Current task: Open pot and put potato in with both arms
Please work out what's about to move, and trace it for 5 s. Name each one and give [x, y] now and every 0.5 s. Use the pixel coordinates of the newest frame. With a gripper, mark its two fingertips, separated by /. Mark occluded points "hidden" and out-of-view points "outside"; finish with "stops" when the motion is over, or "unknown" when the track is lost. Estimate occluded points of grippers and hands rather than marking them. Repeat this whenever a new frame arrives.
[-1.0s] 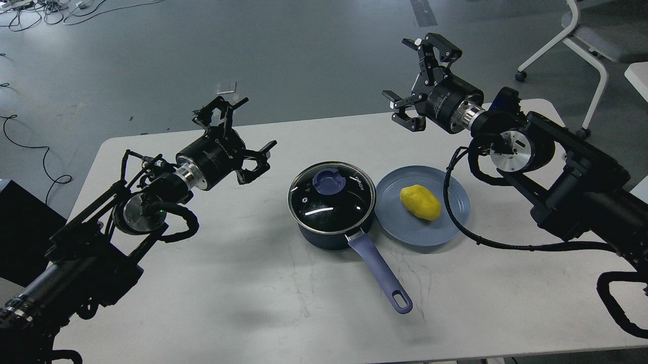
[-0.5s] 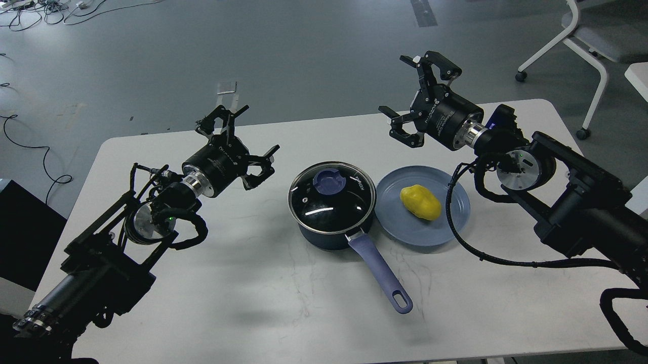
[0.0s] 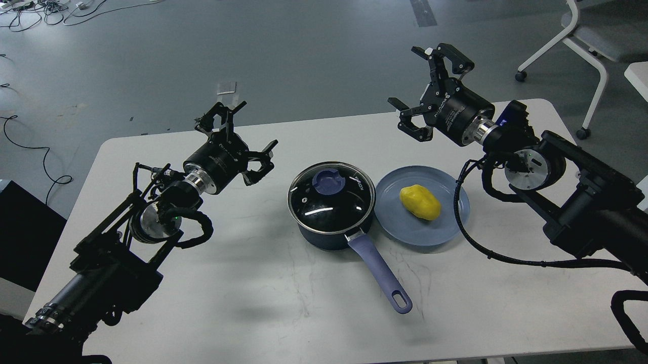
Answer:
robot's left gripper: [244, 102]/[274, 137] [244, 100]/[274, 134] [236, 95]/[266, 129] [263, 50]/[250, 68] [362, 164]/[336, 125] [377, 185]/[353, 150] [367, 201]/[344, 168] [364, 196]/[340, 166] [353, 194]/[330, 166] [348, 189]/[336, 175] [344, 183]/[332, 168]
robot's right gripper: [411, 48]/[387, 95] [422, 45]/[398, 91] [427, 39]/[403, 86] [453, 33]/[427, 80] [463, 35]/[436, 82] [469, 32]/[441, 78] [469, 33]/[441, 79] [469, 37]/[441, 83] [469, 38]/[441, 84] stops

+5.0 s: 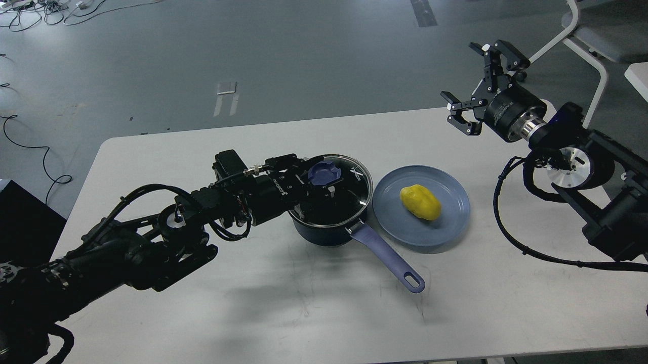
glass lid with blue knob: [329, 189] [304, 195] [262, 206] [220, 216] [229, 224] [235, 227] stops
yellow potato: [420, 202] [420, 202] [420, 202] [420, 202] [420, 202] [420, 202] [420, 202] [420, 202] [419, 202] [415, 203] [392, 158]
robot's left gripper: [345, 183]/[332, 168] [324, 147]/[310, 134] [246, 161]/[231, 150] [232, 205]/[217, 196] [244, 216]/[221, 203] [253, 209]/[225, 196] [211, 74]/[199, 99] [193, 52]/[209, 95] [197, 53]/[213, 96] [199, 64]/[214, 106] [200, 68]/[215, 109]
robot's right gripper: [469, 43]/[442, 88] [467, 47]/[440, 92] [464, 52]/[437, 96] [463, 53]/[437, 97] [465, 53]/[438, 97] [466, 52]/[439, 96] [437, 62]/[437, 100] [416, 170]/[441, 163] [405, 203]/[429, 187] [407, 207]/[419, 198] [387, 165]/[399, 154]

